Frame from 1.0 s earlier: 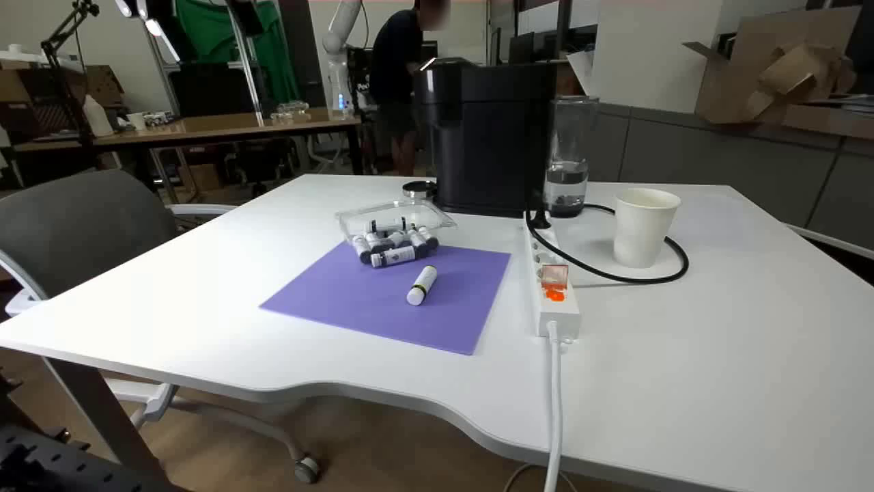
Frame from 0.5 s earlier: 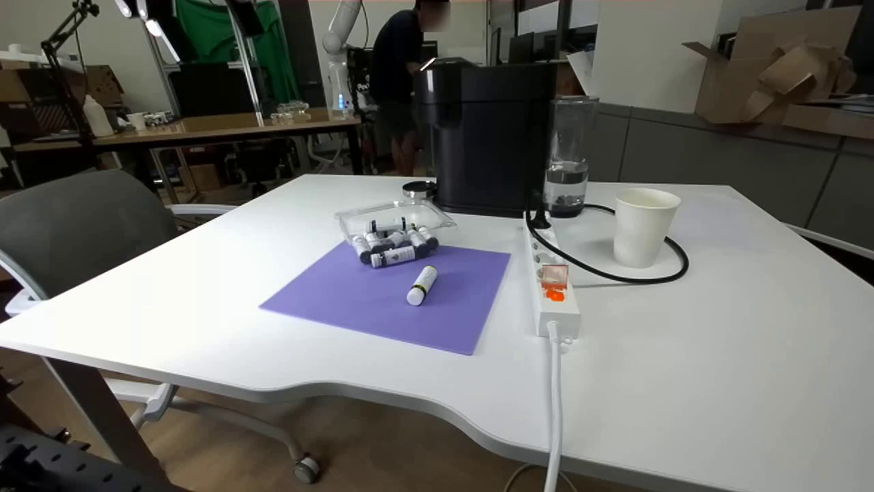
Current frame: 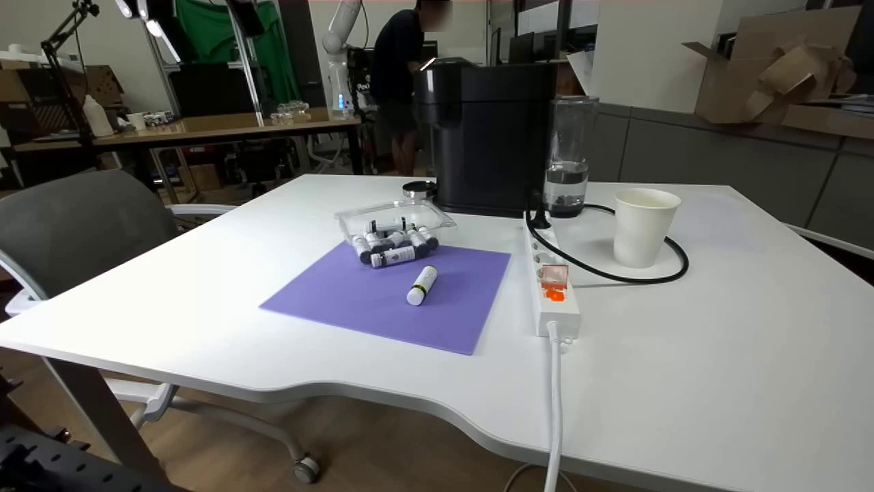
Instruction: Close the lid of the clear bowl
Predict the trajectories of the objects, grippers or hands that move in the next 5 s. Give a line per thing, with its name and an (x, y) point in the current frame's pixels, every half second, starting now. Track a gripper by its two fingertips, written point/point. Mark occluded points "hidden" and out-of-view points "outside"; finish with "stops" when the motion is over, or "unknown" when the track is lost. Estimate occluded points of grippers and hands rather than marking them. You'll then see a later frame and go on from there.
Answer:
gripper: (253, 34)/(192, 58) (341, 25)/(280, 54) (403, 69)/(344, 92) (392, 106)/(343, 128) (356, 124)/(312, 148) (367, 137)/(329, 167) (371, 165)/(341, 196) (365, 180)/(336, 210) (361, 190)/(333, 220) (364, 195)/(339, 226) (367, 192)/(345, 224)

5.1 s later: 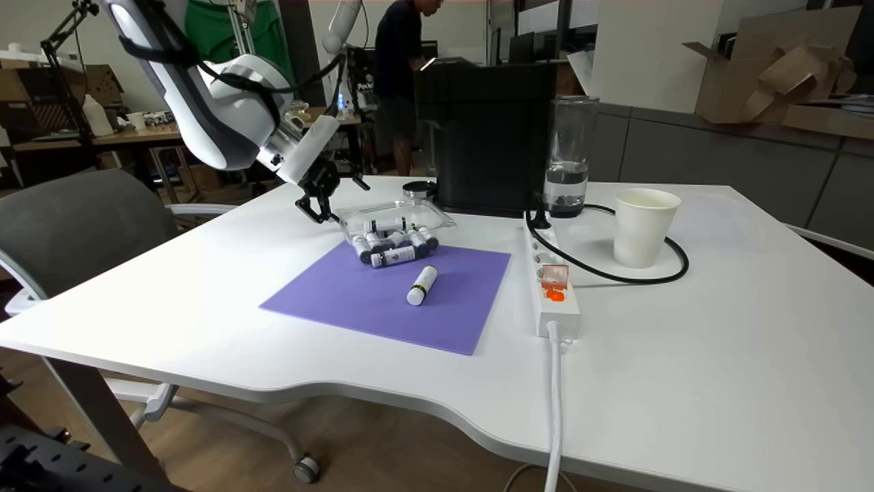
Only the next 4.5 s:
clear plastic hinged lid: (376, 213) (375, 204) (376, 193) (376, 183) (379, 168) (384, 164) (387, 165) (389, 169) (391, 183) (395, 207)
gripper: (366, 191)/(345, 223) (355, 173)/(337, 207) (364, 153)/(349, 190) (373, 141)/(358, 179) (369, 127)/(353, 164) (377, 116)/(362, 152) (396, 139)/(373, 165) (385, 149)/(357, 162) (397, 140)/(368, 155) (418, 164)/(388, 172)

